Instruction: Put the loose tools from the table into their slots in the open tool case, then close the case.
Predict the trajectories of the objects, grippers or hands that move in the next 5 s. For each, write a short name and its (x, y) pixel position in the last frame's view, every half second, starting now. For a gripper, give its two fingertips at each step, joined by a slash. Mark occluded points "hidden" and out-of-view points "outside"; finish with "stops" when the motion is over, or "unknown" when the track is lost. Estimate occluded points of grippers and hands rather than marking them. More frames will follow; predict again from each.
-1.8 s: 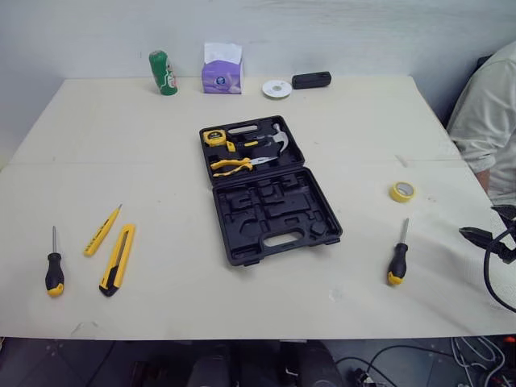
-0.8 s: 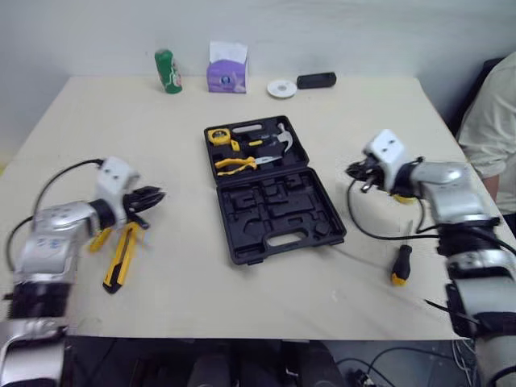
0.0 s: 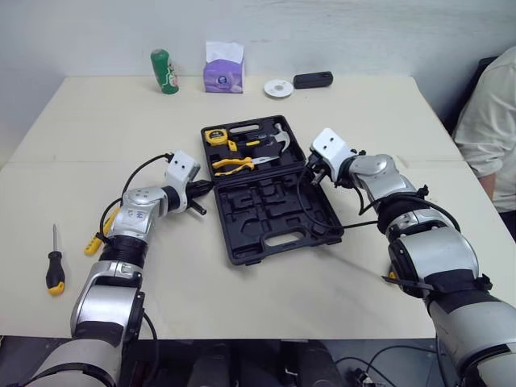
black tool case: (268, 190) (267, 193) (266, 212) (272, 235) (263, 256) (266, 264) (269, 265) (264, 265) (258, 261) (258, 248) (258, 245)
left gripper: (212, 182)/(214, 185) (210, 189)/(212, 192) (206, 203)/(207, 206) (211, 221)/(212, 223) (204, 235)/(204, 239) (207, 243)/(206, 247) (210, 244)/(209, 249) (208, 243)/(207, 247) (205, 238)/(205, 242) (205, 229)/(204, 233) (203, 225)/(202, 229)
right gripper: (306, 167)/(308, 163) (304, 169)/(306, 165) (306, 188)/(307, 185) (314, 210)/(315, 206) (313, 233)/(314, 229) (318, 244)/(319, 240) (320, 245)/(321, 241) (317, 246)/(318, 243) (313, 245)/(314, 242) (311, 233)/(311, 230) (314, 231)/(314, 228)

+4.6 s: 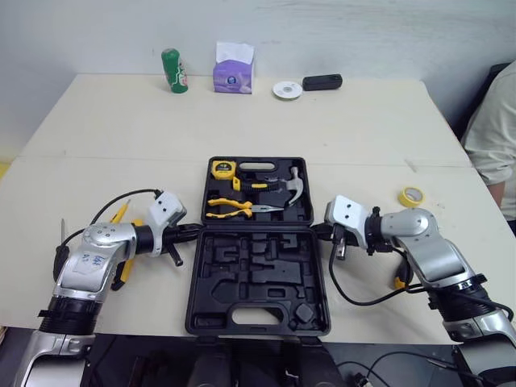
black and yellow screwdriver: (62, 259) (62, 259) (60, 261) (58, 262) (60, 260) (62, 256) (64, 252) (93, 224) (234, 223) (242, 238) (245, 236)
black and yellow screwdriver: (408, 261) (408, 261) (406, 260) (404, 260) (407, 262) (412, 264) (416, 266) (417, 267) (414, 267) hidden hidden
left gripper: (205, 227)/(204, 231) (202, 225)/(202, 229) outside outside outside outside (58, 260)/(76, 260) (83, 234)/(101, 237) (239, 220)/(223, 234) (238, 234)/(230, 244) (241, 232)/(232, 242)
right gripper: (310, 231)/(310, 227) (314, 231)/(314, 228) (389, 239)/(404, 228) (463, 247)/(493, 228) (431, 248)/(453, 218) (372, 247)/(381, 206) (313, 246)/(308, 194) (308, 239)/(302, 188) (326, 271)/(328, 227) (329, 282)/(338, 239) (326, 285)/(339, 244)

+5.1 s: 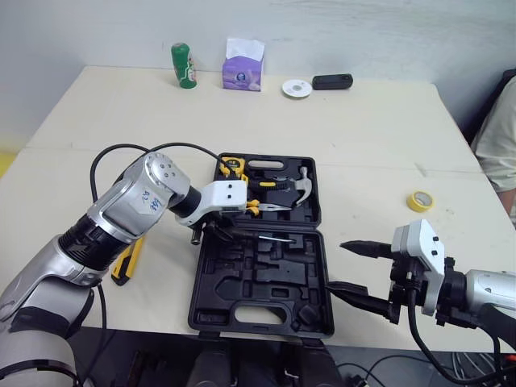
left gripper: (242, 231)/(233, 241) (242, 231)/(234, 241) (255, 214)/(253, 240) (252, 222)/(251, 240) (250, 229)/(249, 240) (249, 234)/(249, 239) (253, 234)/(253, 238) (252, 236)/(252, 240) (251, 237)/(251, 241) (252, 238)/(252, 242) (211, 236)/(216, 243)
right gripper: (325, 285)/(339, 245) (325, 282)/(340, 242) (325, 277)/(339, 236) (324, 277)/(338, 237) (323, 277)/(337, 237) (322, 277)/(336, 237) (318, 277)/(333, 238) (319, 280)/(334, 242) (322, 282)/(336, 244) (322, 280)/(338, 243) (351, 280)/(370, 247)

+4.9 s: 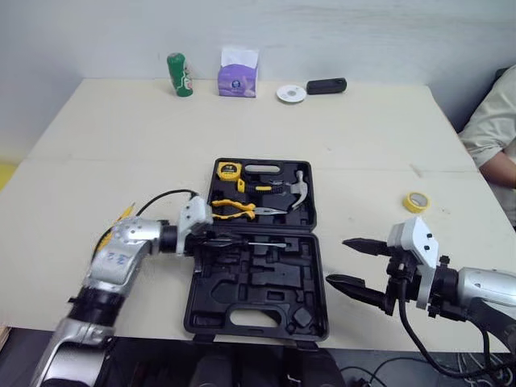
black and yellow screwdriver: hidden (418, 272) (418, 271) (411, 265) (406, 261) (406, 261) (369, 236) (304, 234) (276, 250) (274, 254) (273, 254)
left gripper: (246, 236)/(245, 242) (72, 235)/(100, 246) (85, 205)/(113, 219) (194, 199)/(205, 235) (280, 214)/(273, 264) (294, 214)/(283, 264) (261, 215)/(252, 260) (212, 233)/(209, 275) (196, 240)/(199, 283) (202, 238)/(205, 281) (209, 236)/(210, 280)
right gripper: (326, 278)/(342, 242) (451, 286)/(484, 268) (458, 275)/(497, 261) (416, 269)/(460, 266) (379, 269)/(423, 272) (387, 269)/(415, 271) (361, 246)/(377, 238) (291, 249)/(310, 229) (273, 264)/(285, 243) (273, 263)/(279, 246) (258, 258)/(265, 246)

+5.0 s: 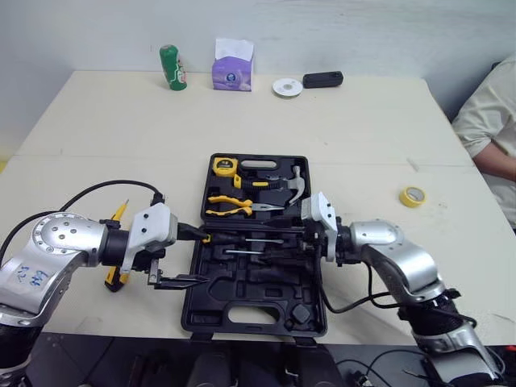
yellow voltage tester pen: (110, 224) (110, 224) (110, 224) (113, 225) (108, 229) (110, 227) (109, 227) (108, 228) (112, 226) (137, 226) (184, 245)
left gripper: (209, 236)/(210, 280) (212, 235)/(212, 278) (214, 234)/(214, 277) (225, 227)/(223, 273) (142, 225)/(167, 248) (42, 276)/(89, 276) (25, 274)/(70, 276) (60, 240)/(96, 249) (93, 227)/(122, 235) (122, 226)/(139, 236) (177, 241)/(181, 256)
right gripper: (258, 258)/(265, 246) (260, 257)/(265, 247) (261, 256)/(264, 248) (264, 256)/(267, 249) (268, 235)/(264, 206) (263, 231)/(257, 190) (262, 238)/(259, 197) (267, 239)/(267, 198) (270, 239)/(274, 195) (286, 257)/(286, 212) (302, 281)/(298, 236)

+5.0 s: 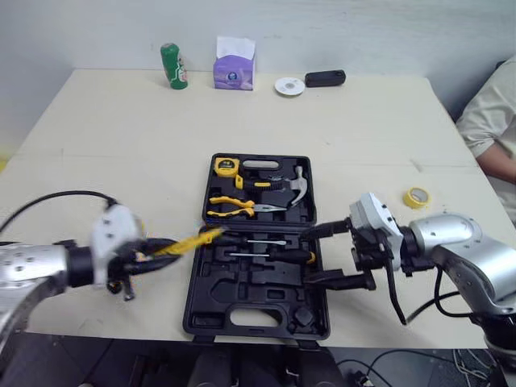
yellow voltage tester pen: (184, 245) (212, 255) (235, 263) (237, 263) (238, 264) (238, 264) (237, 264) stops
left gripper: (177, 241)/(181, 256) (205, 250)/(206, 263) (229, 257)/(226, 270) (234, 252)/(231, 268) (239, 251)/(236, 262) (235, 260)/(235, 266) (231, 260)/(230, 267) (165, 247)/(186, 256) (87, 280)/(129, 283) (74, 287)/(117, 286) (104, 264)/(140, 268)
right gripper: (302, 281)/(298, 236) (301, 290)/(301, 245) (300, 297)/(303, 252) (300, 293)/(304, 249) (298, 289)/(303, 244) (297, 287)/(302, 242) (296, 285)/(301, 240) (286, 264)/(288, 222) (273, 255)/(269, 213) (268, 260)/(263, 219) (268, 260)/(263, 219)

